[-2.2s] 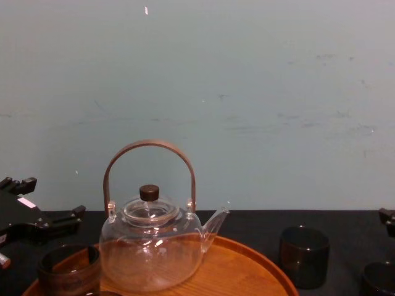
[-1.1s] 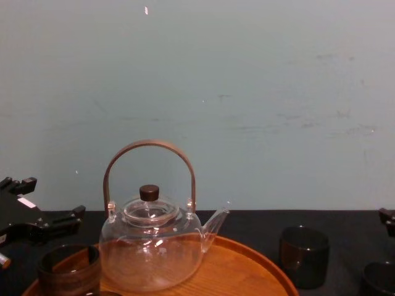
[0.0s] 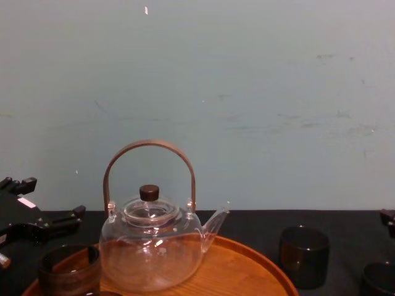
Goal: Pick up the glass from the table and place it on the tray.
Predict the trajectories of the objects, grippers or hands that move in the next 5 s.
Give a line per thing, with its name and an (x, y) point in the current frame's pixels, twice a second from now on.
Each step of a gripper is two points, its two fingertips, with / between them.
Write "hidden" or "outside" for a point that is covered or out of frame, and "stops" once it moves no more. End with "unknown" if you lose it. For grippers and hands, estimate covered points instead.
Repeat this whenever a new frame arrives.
dark tinted glass: (384, 289) (384, 289) (384, 289) (384, 289) (384, 289) (383, 289) (383, 289) (381, 289) (377, 288) (375, 287) (374, 287)
right gripper: (383, 216)/(394, 202) (376, 222)/(394, 207) (376, 241)/(394, 225) (377, 265)/(394, 250) outside outside outside (394, 285)/(364, 295) (388, 285)/(356, 295) (386, 285)/(353, 295) (384, 284)/(352, 295)

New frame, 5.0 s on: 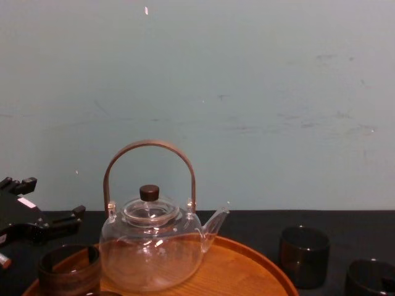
dark tinted glass: (374, 287) (349, 278) (300, 282) (259, 286) (228, 289) (206, 292) (201, 294) stops
right gripper: (384, 284)/(352, 295) (357, 270)/(323, 295) (309, 275)/(275, 295) (267, 280)/(235, 295) (238, 285)/(208, 295) (217, 291)/(188, 295) (210, 295)/(183, 295) (211, 295)/(182, 295) (214, 290)/(181, 295) (230, 264)/(192, 295) (267, 239)/(223, 287)

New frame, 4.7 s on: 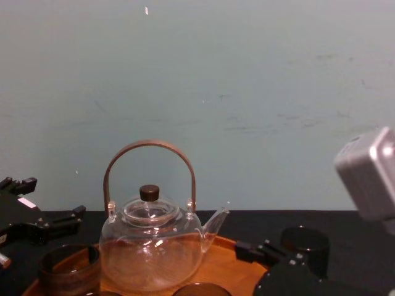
right gripper: (238, 250)/(197, 295) (286, 231)/(240, 281) (325, 235)/(279, 273) (365, 239)/(319, 265) (372, 237)/(327, 259) (358, 232)/(315, 255) (347, 227)/(305, 250) (338, 222)/(297, 244) (332, 222)/(292, 244) (327, 226)/(287, 248) (323, 231)/(285, 252)

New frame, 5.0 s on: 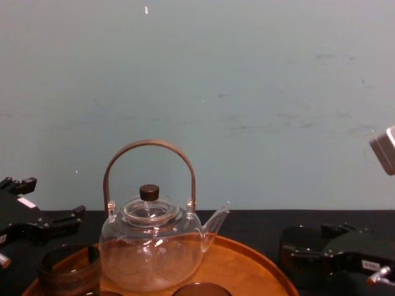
dark tinted glass: (304, 257) (304, 257) (304, 257) (304, 257) (302, 256) (302, 254) (297, 244) (293, 233) (281, 228) (259, 235) (247, 247)
right gripper: (323, 231)/(285, 252) (322, 232)/(284, 253) (320, 235)/(285, 257) (317, 237)/(286, 259) (315, 237)/(287, 257) (315, 235)/(286, 255) (312, 223)/(282, 244) (309, 212)/(277, 234) (298, 206)/(265, 230) (278, 212)/(243, 238) (265, 222)/(233, 251)

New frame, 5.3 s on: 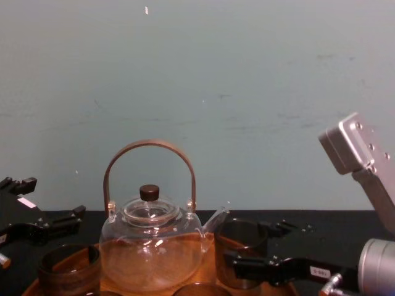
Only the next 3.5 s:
dark tinted glass: (241, 253) (241, 261) (241, 268) (243, 271) stops
right gripper: (258, 229)/(226, 258) (259, 235)/(226, 264) (259, 242)/(226, 269) (264, 239)/(226, 270) (280, 217)/(241, 247) (309, 195)/(268, 225) (365, 195)/(320, 224) (382, 201)/(336, 229)

